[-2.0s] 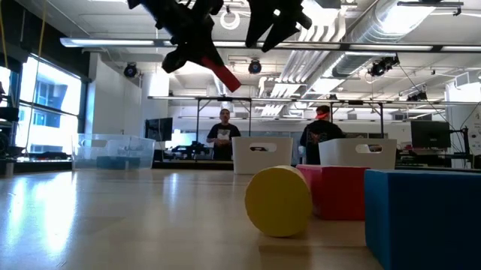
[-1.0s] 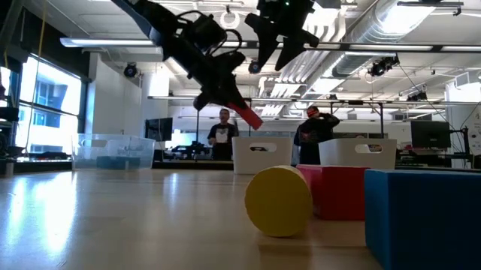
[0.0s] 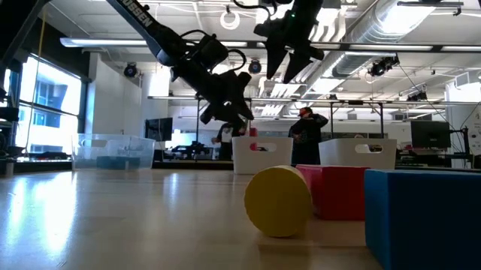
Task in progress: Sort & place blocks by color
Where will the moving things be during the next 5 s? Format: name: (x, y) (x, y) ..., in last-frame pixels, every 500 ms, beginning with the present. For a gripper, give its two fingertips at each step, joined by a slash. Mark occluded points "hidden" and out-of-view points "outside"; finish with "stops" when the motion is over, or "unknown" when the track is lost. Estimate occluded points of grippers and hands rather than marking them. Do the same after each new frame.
robot's left gripper: (245, 124)/(253, 119) (232, 102)/(239, 97) (205, 65)/(210, 58) (194, 50)/(196, 42) (195, 44)/(197, 35) (195, 47)/(199, 39) stops
robot's right gripper: (269, 80)/(284, 84) (266, 73)/(282, 81) (263, 55)/(278, 69) (282, 19)/(296, 45) (378, 5)/(389, 32) (461, 17)/(459, 31) outside outside outside outside outside

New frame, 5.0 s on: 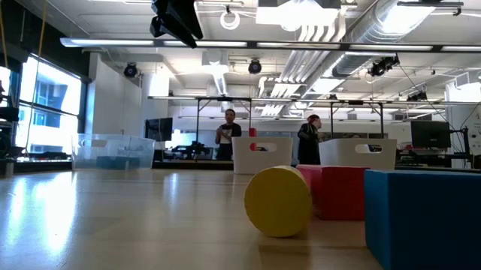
small blue block: hidden hidden hidden (340, 57) (283, 16) (287, 5) (290, 2) (292, 8) (292, 13) (291, 12) (290, 5)
robot's left gripper: (196, 47)/(201, 39) (196, 47)/(201, 39) (198, 46)/(201, 39) (213, 33)/(213, 28) (232, 11)/(231, 5) (240, 4)/outside (263, 7)/outside (284, 11)/(287, 5) (286, 16)/(290, 12) (293, 3)/outside (291, 4)/outside
robot's right gripper: outside outside outside (327, 54)/(337, 70) (275, 12)/(278, 27) outside/(285, 7) outside/(286, 8) (288, 1)/(287, 14) (288, 7)/(289, 20) (288, 8)/(288, 21) (287, 1)/(287, 14)

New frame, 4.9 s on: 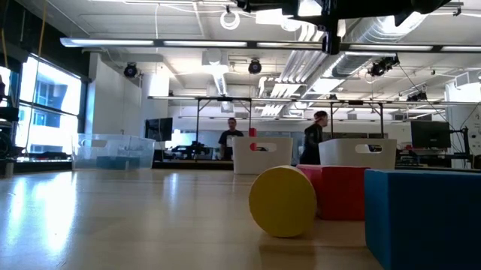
small blue block: (290, 5) (290, 4) (287, 12) (268, 35) (203, 73) (152, 104) (130, 120) (105, 146) (92, 162) stops
robot's left gripper: (292, 3)/outside (291, 3)/(293, 1) (291, 4)/(292, 4) (272, 35)/(273, 37) (202, 70)/(203, 72) (151, 103)/(155, 104) (125, 119)/(130, 121) (119, 120)/(130, 123) (131, 115)/(141, 116) (144, 88)/(152, 84) (147, 73)/(152, 66)
robot's right gripper: (287, 1)/(287, 14) outside/(286, 12) outside/(287, 12) (286, 5)/(288, 32) (287, 16)/(290, 39) (292, 37)/(297, 56) (292, 39)/(298, 58) (292, 39)/(297, 56) (287, 15)/(289, 34) outside/(289, 6) outside

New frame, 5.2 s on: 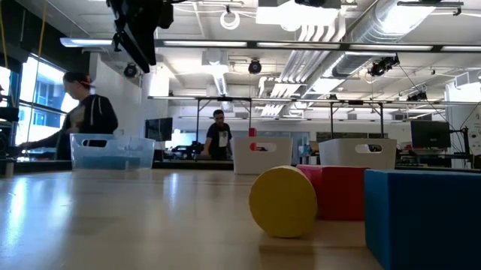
thick red block: (333, 192) (333, 192) (333, 192) (336, 192) (339, 192) (346, 187) (289, 148) (266, 121) (265, 118) (268, 122) hidden
robot's right gripper: outside (249, 18)/(292, 53) (274, 82)/(326, 103) (286, 150)/(342, 160) (300, 186)/(342, 189) (300, 184)/(320, 185) (263, 148)/(277, 151) (247, 117)/(256, 119) (253, 113)/(259, 114) (259, 122)/(265, 123) (259, 136)/(268, 136)

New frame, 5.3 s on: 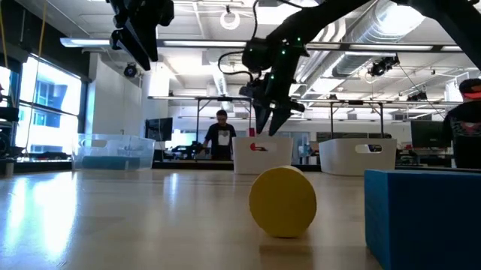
yellow cylinder: (283, 202) (283, 202) (283, 202) (283, 202) (283, 202) (283, 202) (281, 201) (274, 199) (268, 191) (261, 163) (253, 132)
robot's left gripper: (149, 70)/(155, 62) (149, 70)/(155, 62) (149, 70)/(156, 63) (149, 70)/(156, 63) (147, 70)/(157, 62) (145, 63)/(155, 54) (143, 60)/(152, 49) (144, 61)/(153, 50) (145, 61)/(153, 51) (145, 61)/(152, 51) (142, 70)/(147, 63)
robot's right gripper: (259, 134)/(270, 136) (248, 92)/(259, 99) (240, 57)/(250, 71) (261, 8)/(271, 38) outside outside (321, 63)/(242, 71) (326, 194)/(247, 176) (296, 198)/(267, 191) (284, 179)/(271, 177) (260, 129)/(257, 130)

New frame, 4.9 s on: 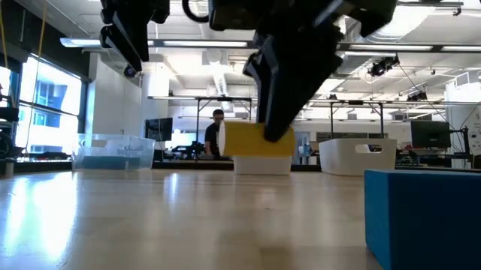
yellow cylinder: (256, 140) (251, 108) (280, 92) (308, 100) (335, 108) (348, 119) (349, 127) hidden hidden hidden hidden
robot's left gripper: (140, 70)/(145, 62) (150, 68)/(155, 62) (172, 59)/(178, 51) (204, 30)/(208, 17) (204, 21)/(204, 1) (251, 35)/(253, 16) (280, 74)/(284, 56) (300, 64)/(305, 43) (302, 49)/(302, 11) outside (363, 29)/outside
robot's right gripper: (270, 142)/(265, 142) (256, 113)/(256, 112) (285, 94)/(285, 92) (321, 94)/(323, 91) (343, 108)/(346, 106) (349, 117)/(353, 116) (348, 126)/(355, 124) (350, 121)/(361, 118) (339, 90)/(352, 89) (331, 72)/(347, 73) (326, 69)/(341, 71)

